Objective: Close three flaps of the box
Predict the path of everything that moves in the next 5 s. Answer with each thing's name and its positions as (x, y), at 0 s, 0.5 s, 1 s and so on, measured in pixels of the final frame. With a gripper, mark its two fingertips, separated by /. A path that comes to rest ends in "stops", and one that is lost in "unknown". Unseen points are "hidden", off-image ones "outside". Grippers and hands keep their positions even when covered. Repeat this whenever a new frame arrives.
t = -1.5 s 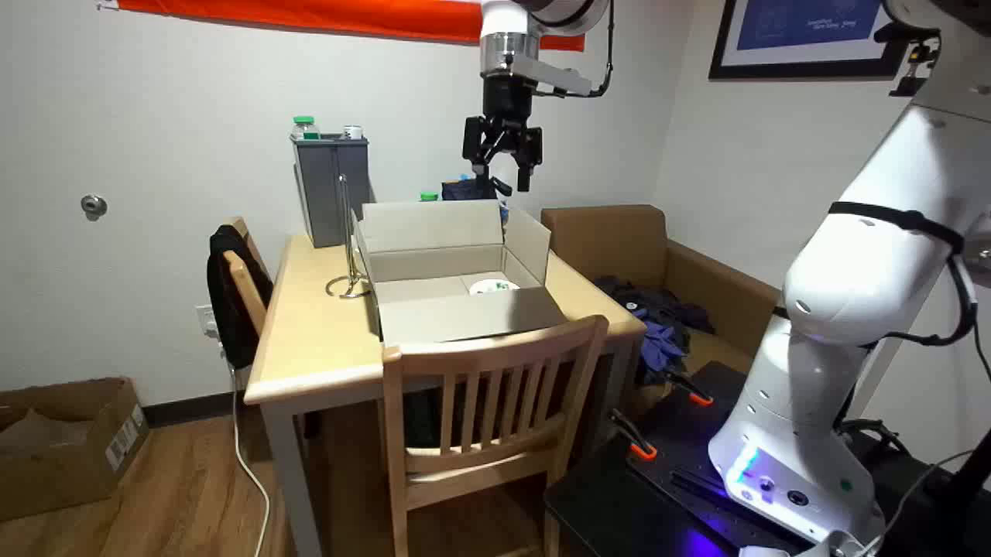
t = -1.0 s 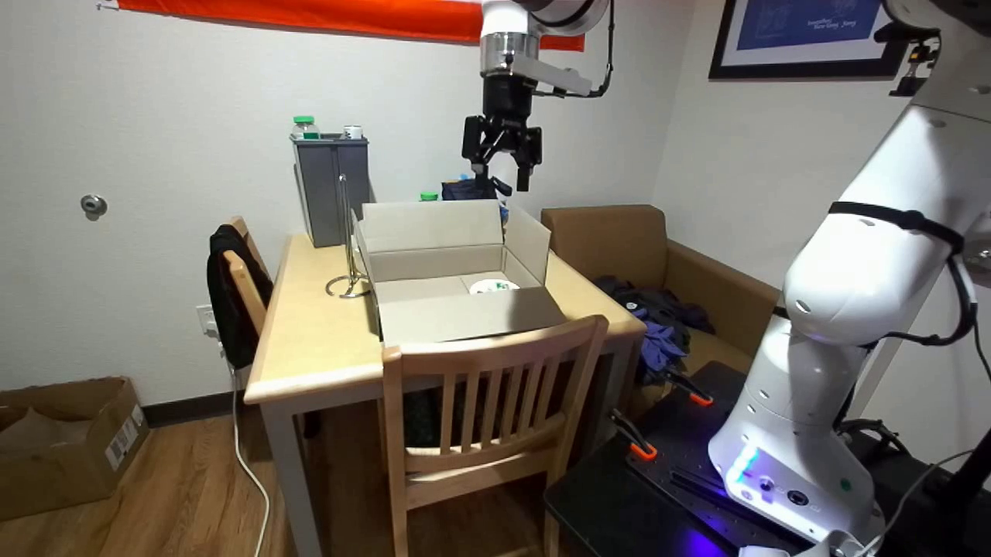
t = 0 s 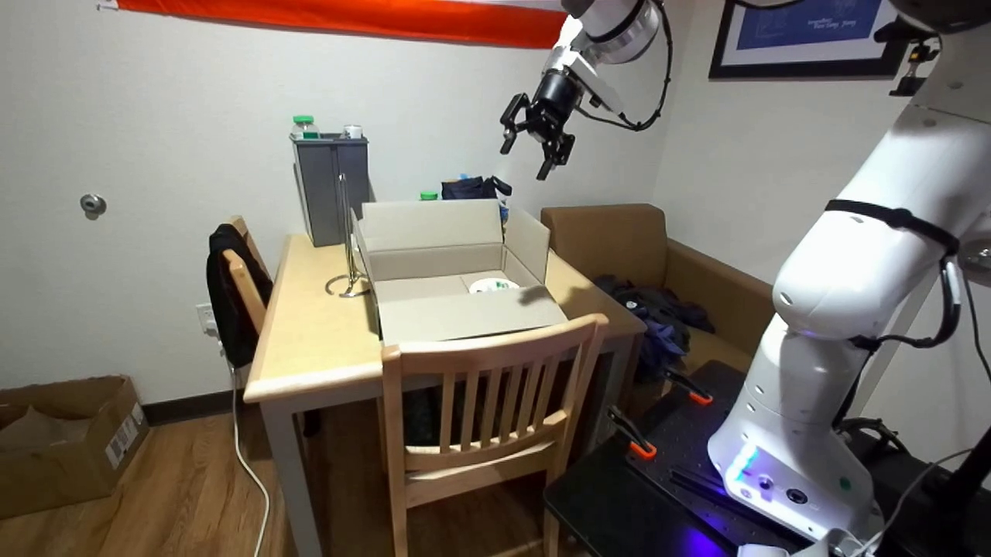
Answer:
gripper: (538, 180)/(505, 156) (563, 189)/(536, 159) (567, 192)/(540, 161) (564, 181)/(543, 146) (559, 209)/(539, 178) (555, 225)/(545, 210) (553, 225)/(553, 225) (536, 229)/(536, 228) (527, 233)/(526, 232) (515, 243)/(515, 243) (501, 245)/(501, 244)

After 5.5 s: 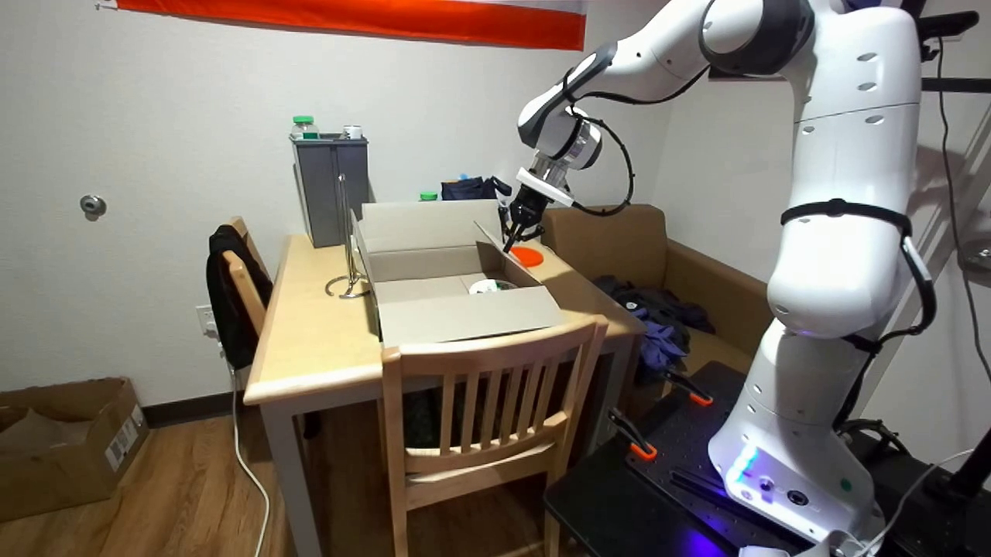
gripper: (507, 253)/(507, 252) (499, 260)/(499, 260) (504, 276)/(504, 276) (505, 279)/(505, 279) (506, 281)/(505, 281) (505, 291)/(504, 291) (505, 290)/(504, 290) (503, 284)/(503, 284) (495, 275)/(494, 275) (486, 269)/(485, 269) (478, 262)/(478, 262)

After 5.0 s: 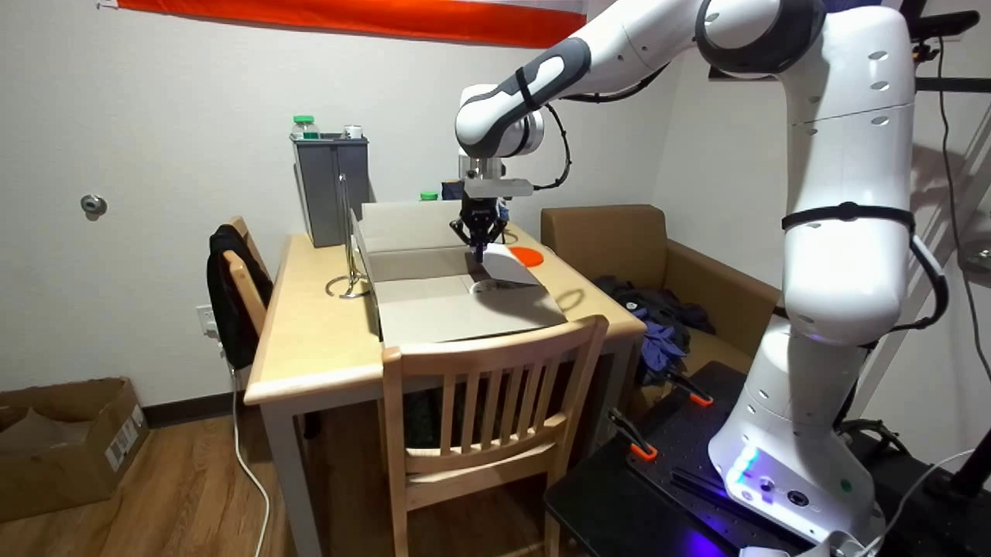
gripper: (478, 262)/(478, 262) (466, 261)/(466, 261) (467, 264)/(466, 264) (435, 252)/(434, 252) (390, 241)/(389, 242) (346, 233)/(346, 233) (341, 243)/(341, 244) (363, 233)/(362, 233) (402, 239)/(402, 239) (429, 260)/(429, 260) (424, 267)/(423, 267)

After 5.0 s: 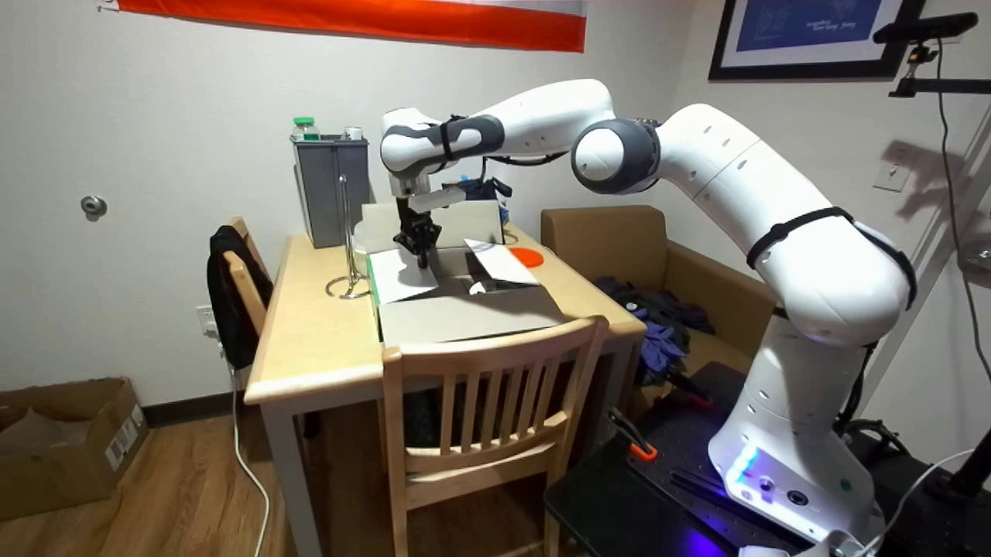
gripper: (424, 267)/(423, 267) (414, 275)/(414, 275) (413, 281)/(413, 281) (412, 284)/(411, 284) (411, 286)/(411, 286) (411, 287)/(411, 287) (411, 289)/(410, 289) (410, 281)/(410, 281) (408, 277)/(408, 277) (404, 264)/(404, 264) (396, 238)/(395, 238)

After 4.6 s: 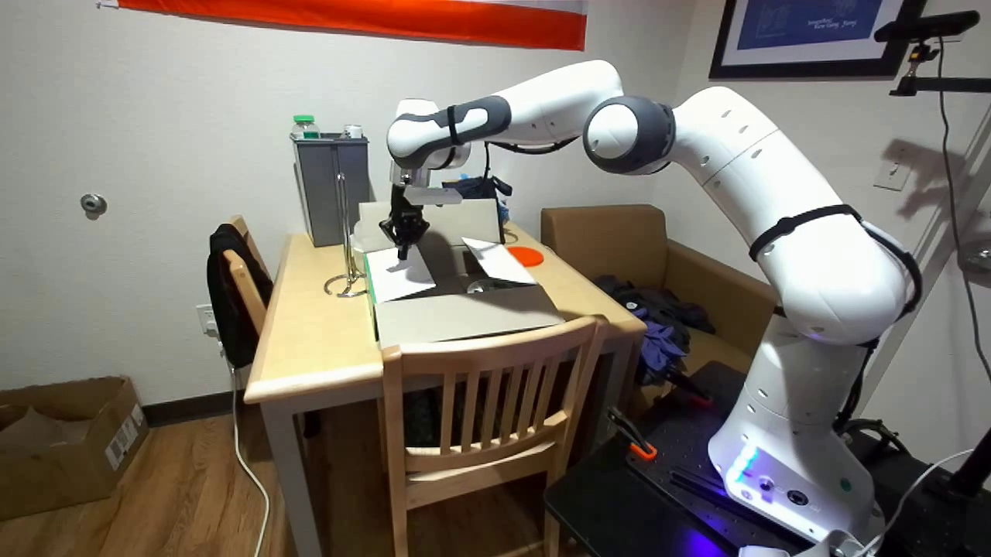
gripper: (403, 260)/(402, 260) (394, 232)/(394, 232) (392, 198)/(392, 198) (400, 178)/(399, 178) (419, 195)/(418, 195) (429, 203)/(429, 203) (430, 198)/(430, 198) (431, 200)/(431, 200) (431, 201)/(431, 201) (450, 210)/(450, 210) (464, 222)/(463, 222)

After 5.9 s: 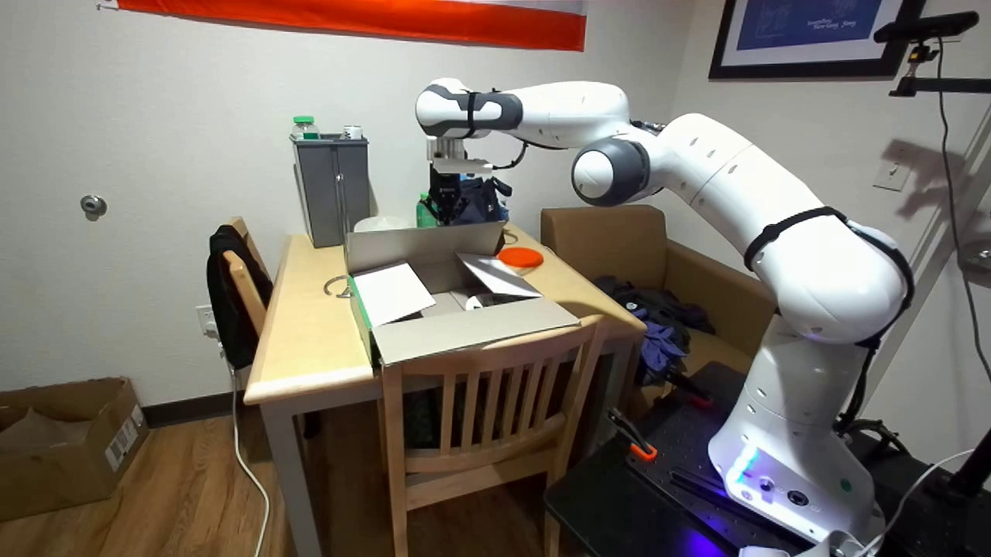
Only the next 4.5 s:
cardboard box: (448, 297) (446, 302) (444, 303) (444, 303) (444, 303) (445, 303) (447, 304) (449, 309) (452, 316) (454, 320)
gripper: (446, 235)/(445, 235) (443, 240)/(442, 240) (440, 241)/(440, 241) (441, 241)/(441, 241) (439, 233)/(438, 233) (436, 230)/(435, 230) (438, 231)/(438, 231) (441, 238)/(441, 238) (443, 248)/(443, 248) (446, 283)/(446, 283)

